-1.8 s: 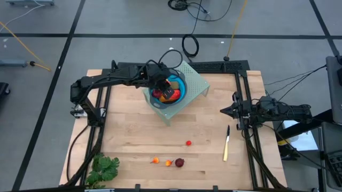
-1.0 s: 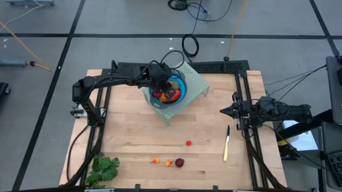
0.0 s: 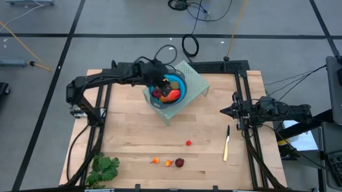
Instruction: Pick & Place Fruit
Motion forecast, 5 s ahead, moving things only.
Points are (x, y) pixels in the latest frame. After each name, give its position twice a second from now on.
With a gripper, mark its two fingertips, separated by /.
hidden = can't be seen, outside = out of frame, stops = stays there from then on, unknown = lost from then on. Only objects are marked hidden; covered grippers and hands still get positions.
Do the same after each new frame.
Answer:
robot's left gripper: (165, 78)/(170, 83) (161, 76)/(162, 78) (161, 80)/(161, 81) (162, 85)/(162, 85) (157, 94)/(157, 94) (148, 107)/(148, 107) (139, 114)/(139, 115) (135, 116)/(135, 116) (130, 119)/(130, 119) (128, 121)/(128, 121) (128, 123)/(128, 123)
robot's right gripper: (220, 111)/(220, 111) (220, 111)/(220, 111) (220, 111)/(220, 111) (220, 111)/(220, 111) (220, 111)/(220, 111) (216, 112)/(216, 112) (209, 116)/(209, 116) (204, 123)/(204, 123) (196, 131)/(196, 131) (187, 142)/(187, 142) (183, 147)/(183, 147)

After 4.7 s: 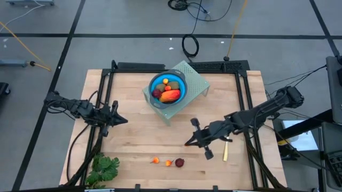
robot's right gripper: (185, 145)/(185, 145) (182, 148)/(182, 148) (184, 147)/(184, 147) (186, 145)/(186, 144) (185, 144)/(184, 138) (186, 146)/(185, 138) (187, 145)/(186, 138) (187, 149)/(186, 142) (188, 149)/(186, 142) stops

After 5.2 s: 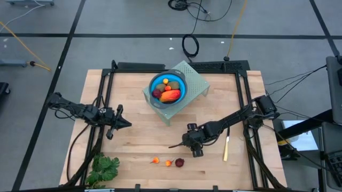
small red cherry: hidden hidden hidden hidden (188, 139) (184, 136) (183, 132) (179, 118) (175, 105) (173, 98) (173, 90)
robot's right gripper: (190, 147)/(189, 140) (191, 146)/(190, 139) (192, 145)/(191, 140) (191, 144)/(190, 140) (186, 142)/(185, 138) (182, 139)/(182, 135) (181, 138)/(180, 134) (172, 123)/(171, 119) (170, 104)/(170, 100) (170, 100)/(170, 96) (170, 91)/(171, 87)

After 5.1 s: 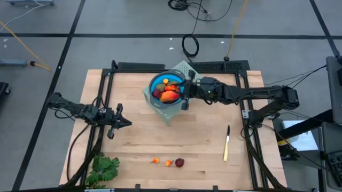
small red cherry: (174, 87) (175, 86) (176, 90) (176, 90) (177, 90) (177, 90) (178, 92) stops
robot's right gripper: (171, 89)/(172, 85) (172, 88)/(173, 85) (173, 92)/(174, 89) (174, 91)/(175, 88) (175, 92)/(176, 89) (175, 92)/(176, 88) (174, 91)/(175, 87) (173, 93)/(173, 93) (175, 96)/(175, 96) (180, 106)/(180, 106) (183, 125)/(183, 125)

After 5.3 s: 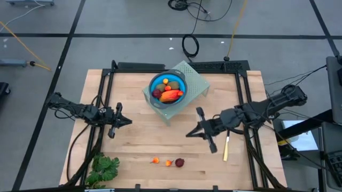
robot's right gripper: (186, 136)/(186, 136) (189, 144)/(189, 144) (187, 146)/(187, 146) (180, 160)/(180, 160) (177, 163)/(177, 163) (177, 163)/(177, 162) (178, 165)/(176, 160) (180, 167)/(176, 158) (179, 168)/(175, 158) (179, 168)/(175, 159) (179, 171)/(175, 162)

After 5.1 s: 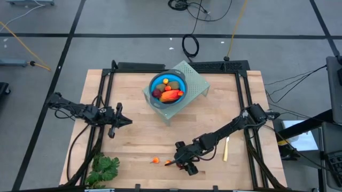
dark purple round fruit: (180, 163) (180, 163) (180, 163) (181, 162) (184, 157) (191, 148) (188, 140) (187, 127) (189, 114) (189, 114) (189, 119)
robot's right gripper: (179, 170)/(176, 161) (181, 170)/(177, 161) (180, 169)/(177, 162) (179, 168)/(176, 160) (183, 163)/(179, 154) (190, 154)/(188, 145) (186, 145)/(185, 136) (185, 129)/(184, 121) (187, 116)/(188, 109) (186, 116)/(187, 109) (186, 123)/(188, 113)

